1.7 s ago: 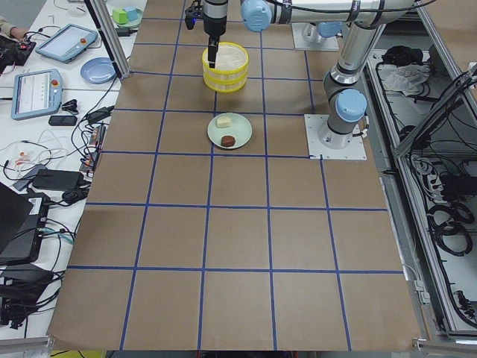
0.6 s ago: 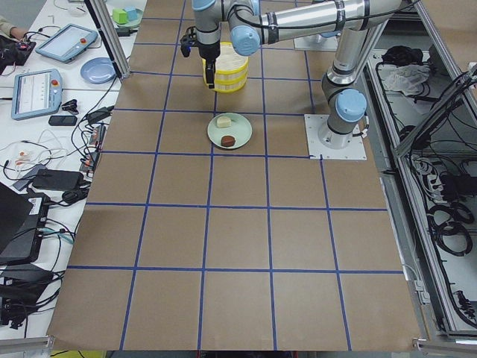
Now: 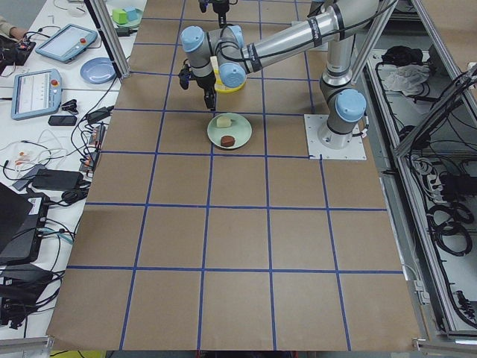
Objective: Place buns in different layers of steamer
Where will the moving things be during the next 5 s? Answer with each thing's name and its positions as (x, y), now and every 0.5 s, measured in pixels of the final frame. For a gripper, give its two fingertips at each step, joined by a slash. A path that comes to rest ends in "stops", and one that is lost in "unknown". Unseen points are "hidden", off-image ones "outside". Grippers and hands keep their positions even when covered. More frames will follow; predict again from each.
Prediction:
pale yellow bun: (224, 122) (224, 122) (224, 122) (219, 114) (208, 98) hidden hidden hidden hidden hidden hidden
yellow steamer layer: (225, 60) (223, 54) (221, 47) (220, 37) (222, 23) (223, 21) (224, 22) (224, 22) (224, 27) (224, 33) (224, 41)
left gripper: (212, 111)/(212, 106) (216, 117)/(216, 112) (220, 123)/(220, 117) (218, 118)/(218, 112) (208, 100)/(208, 96) (209, 83)/(209, 79) (213, 69)/(213, 65) (221, 69)/(221, 64) (217, 75)/(217, 70) (212, 86)/(212, 81) (210, 100)/(210, 95)
right gripper: (222, 31)/(222, 27) (221, 31)/(221, 27) (220, 31)/(220, 28) (219, 25)/(219, 22) (220, 12)/(220, 9) (221, 10)/(221, 7) (221, 11)/(221, 8) (221, 11)/(221, 8) (222, 16)/(222, 13) (223, 21)/(223, 18) (224, 29)/(224, 26)

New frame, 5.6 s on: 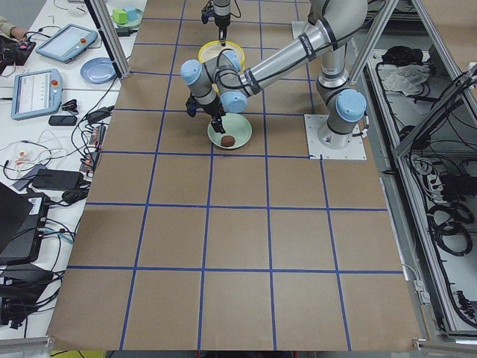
brown bun: (228, 140) (228, 140) (225, 138) (223, 135) (219, 130) (213, 93) (212, 70) (222, 68) (231, 66) (237, 64) (237, 64)
left gripper: (221, 133)/(221, 128) (225, 143)/(225, 137) (223, 141)/(223, 135) (221, 138)/(221, 132) (218, 132)/(218, 127) (212, 95)/(212, 90) (211, 71)/(211, 66) (215, 67)/(215, 62) (220, 62)/(220, 57) (219, 62)/(219, 57) (208, 71)/(208, 66)
right gripper: (223, 46)/(223, 43) (224, 48)/(224, 45) (223, 40)/(223, 36) (223, 29)/(223, 26) (222, 20)/(222, 16) outside outside outside outside outside outside

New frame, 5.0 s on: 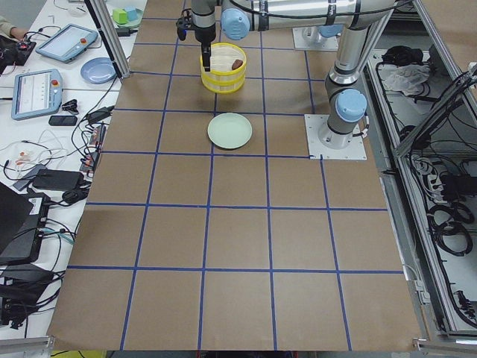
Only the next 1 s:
left gripper: (207, 72)/(207, 66) (216, 64)/(216, 60) (224, 57)/(224, 53)

